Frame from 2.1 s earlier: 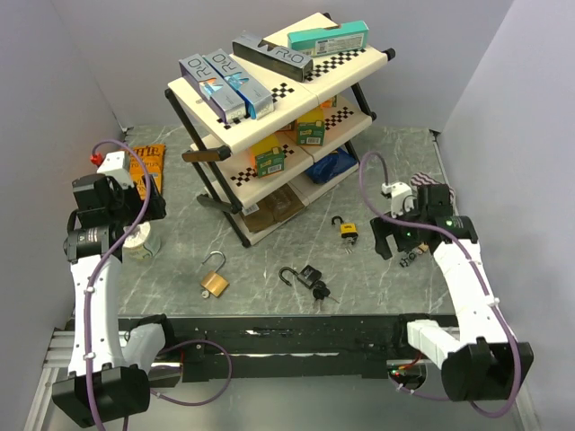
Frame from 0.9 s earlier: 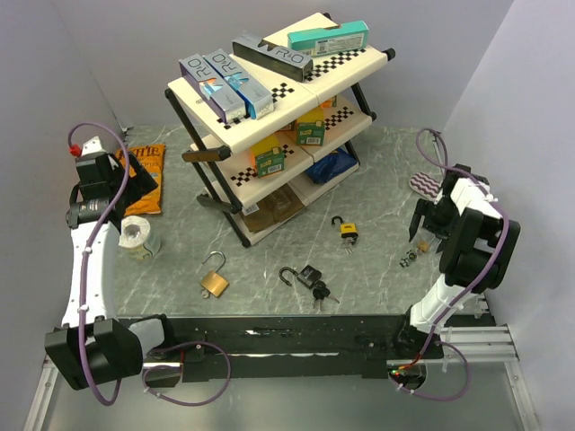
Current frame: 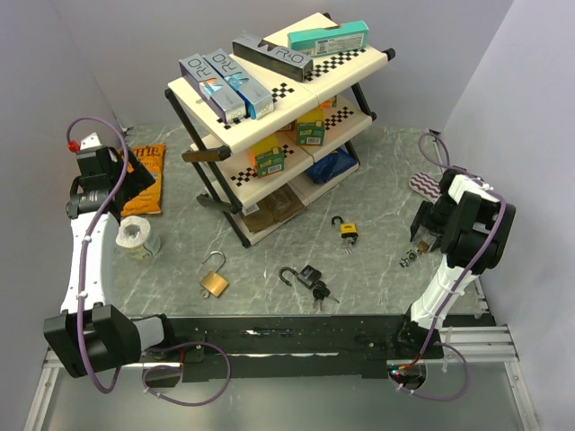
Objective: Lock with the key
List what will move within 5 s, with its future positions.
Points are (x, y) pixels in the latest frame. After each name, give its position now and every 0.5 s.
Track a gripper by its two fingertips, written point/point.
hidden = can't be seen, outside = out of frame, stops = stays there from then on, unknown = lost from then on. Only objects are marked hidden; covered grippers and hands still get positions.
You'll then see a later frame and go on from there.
small brass padlock: (425, 244) (424, 243) (423, 242) hidden (330, 222) (308, 253) (294, 265) (289, 264) (288, 256) (290, 249) (291, 246)
key with black-and-white charm: (409, 258) (409, 257) (404, 246) (394, 214) hidden (315, 267) (299, 281) (300, 279) (298, 269) (307, 257) (305, 254)
robot's left gripper: (120, 196)/(147, 178) (120, 196)/(148, 178) (127, 190)/(153, 173) (144, 159)/(172, 162) (192, 195)/(208, 229) (240, 224)/(243, 256) (269, 234)/(269, 261) (279, 248)/(278, 262) (277, 250)/(277, 251) (278, 245)/(278, 246) (281, 242)/(281, 243)
robot's right gripper: (412, 241)/(431, 250) (418, 245)/(427, 250) (418, 235)/(427, 239) (375, 202)/(383, 200) (328, 225)/(331, 217) (312, 265)/(311, 254) (301, 276)/(298, 266) (296, 274)/(294, 264) (296, 278)/(292, 247) (304, 270)/(305, 234) (297, 265)/(296, 237)

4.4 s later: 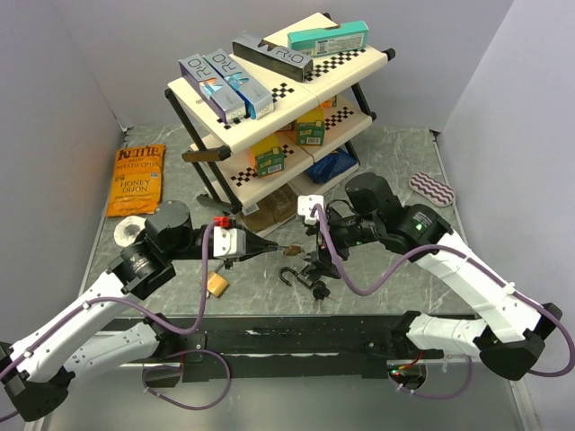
small brass padlock: (290, 250) (291, 247) (291, 243) (288, 240) (288, 239) (291, 236) stops
key with black-and-white charm: (307, 258) (305, 255) (303, 252) (302, 253) (302, 254) (304, 250) (304, 248) (302, 249) (301, 251) (299, 249) (298, 245)
robot's left gripper: (277, 245)/(277, 247) (281, 242)/(281, 243) (280, 241)/(280, 242) (279, 236)/(279, 237) (281, 236)/(281, 237) (288, 232)/(288, 233) (293, 231)/(293, 232) (294, 230)/(294, 231) (286, 237)/(286, 238) (286, 233)/(286, 234) (287, 230)/(287, 231)
robot's right gripper: (305, 271)/(306, 235) (298, 266)/(297, 236) (290, 254)/(290, 238) (289, 249)/(288, 243) (287, 249)/(287, 243) (289, 247)/(289, 242) (290, 243)/(291, 238) (290, 243)/(290, 238) (290, 258)/(292, 234) (296, 251)/(300, 227) (300, 244)/(301, 236)

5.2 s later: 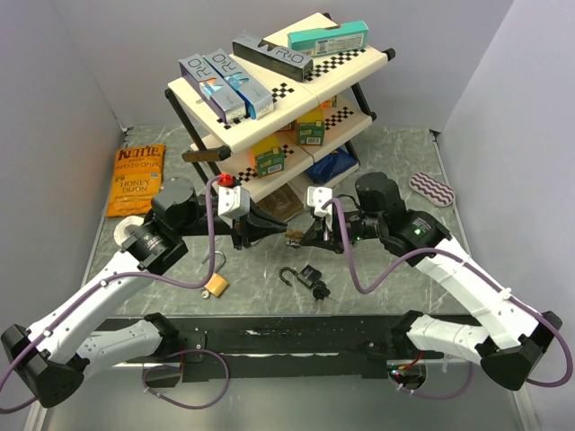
small brass padlock: (294, 234) (294, 229) (293, 224) (290, 227) (287, 232) (291, 235) (310, 233) (325, 226) (329, 224) hidden hidden
key with black-and-white charm: (294, 242) (306, 244) (335, 237) (373, 222) (397, 221) (409, 225) hidden hidden hidden hidden (413, 219)
robot's left gripper: (286, 227)/(286, 227) (286, 222)/(286, 223) (288, 215)/(288, 216) (286, 217)/(286, 218) (284, 225)/(284, 226) (286, 229)/(286, 230) (312, 224)/(312, 225) (324, 214)/(324, 215) (325, 211)/(325, 212) (322, 206)/(329, 213) (301, 197)/(310, 222)
robot's right gripper: (300, 241)/(300, 241) (307, 245)/(307, 245) (338, 233)/(338, 233) (380, 217)/(380, 217) (400, 214)/(400, 214) (404, 222)/(417, 215) (375, 208)/(396, 188) (330, 241)/(345, 213) (321, 230)/(333, 209) (327, 223)/(332, 214) (367, 221)/(375, 217)

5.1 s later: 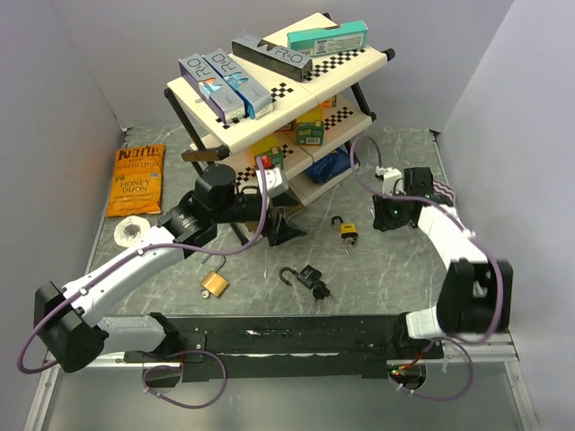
yellow padlock: (346, 228) (346, 228) (346, 228) (346, 228) (345, 229) (343, 230) (338, 229) (332, 229) (329, 232) (327, 236) (327, 239)
robot's left gripper: (298, 203)/(306, 231) (292, 212)/(299, 241) (290, 212)/(298, 241) (290, 213)/(298, 241) (289, 212)/(298, 239) (289, 211)/(299, 238) (293, 218)/(298, 247) (306, 229)/(305, 254) (313, 234)/(313, 248) (313, 240)/(313, 241) (314, 238)/(314, 239)
robot's right gripper: (374, 226)/(382, 223) (388, 226)/(396, 225) (378, 222)/(402, 221) (340, 226)/(364, 223) (340, 234)/(358, 232) (342, 233)/(358, 231) (340, 236)/(353, 230) (338, 239)/(345, 222) (334, 242)/(339, 222) (330, 248)/(335, 221) (327, 258)/(336, 224)

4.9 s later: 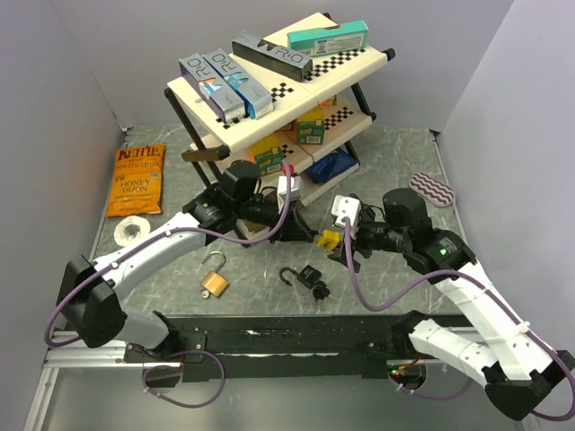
robot's left gripper: (313, 238)/(313, 238) (313, 236)/(313, 236) (315, 240)/(314, 241) (319, 242)/(318, 243) (323, 243)/(323, 244) (324, 244)/(324, 245) (322, 246)/(321, 247) (315, 231)/(315, 244) (315, 236)/(315, 237) (320, 237)/(320, 237) (323, 240)/(323, 240)
robot's right gripper: (328, 256)/(338, 221) (324, 256)/(328, 235) (321, 252)/(322, 240) (321, 254)/(322, 242) (320, 252)/(322, 241) (321, 253)/(323, 242) (321, 256)/(323, 244) (324, 250)/(325, 237) stops

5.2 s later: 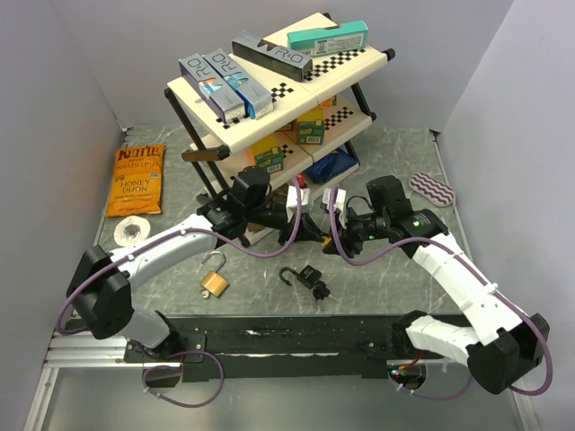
yellow padlock: (326, 241) (323, 234) (321, 234) (320, 234) (317, 227) (314, 220) (319, 227) (325, 233) (326, 225) (327, 229) (326, 233)
robot's left gripper: (324, 240)/(324, 241) (317, 233)/(317, 233) (310, 232)/(310, 232) (310, 232)/(310, 232) (309, 224)/(309, 224) (302, 213)/(302, 214) (308, 224)/(308, 225) (316, 232)/(316, 233) (316, 220)/(316, 220) (315, 224)/(315, 224) (316, 228)/(316, 228)
robot's right gripper: (321, 250)/(323, 239) (319, 244)/(323, 227) (333, 249)/(337, 227) (332, 245)/(334, 232) (334, 231)/(334, 231) (356, 231)/(356, 231) (372, 225)/(372, 225) (374, 216)/(378, 213) (364, 209)/(378, 186) (346, 250)/(351, 216) (341, 243)/(344, 210)

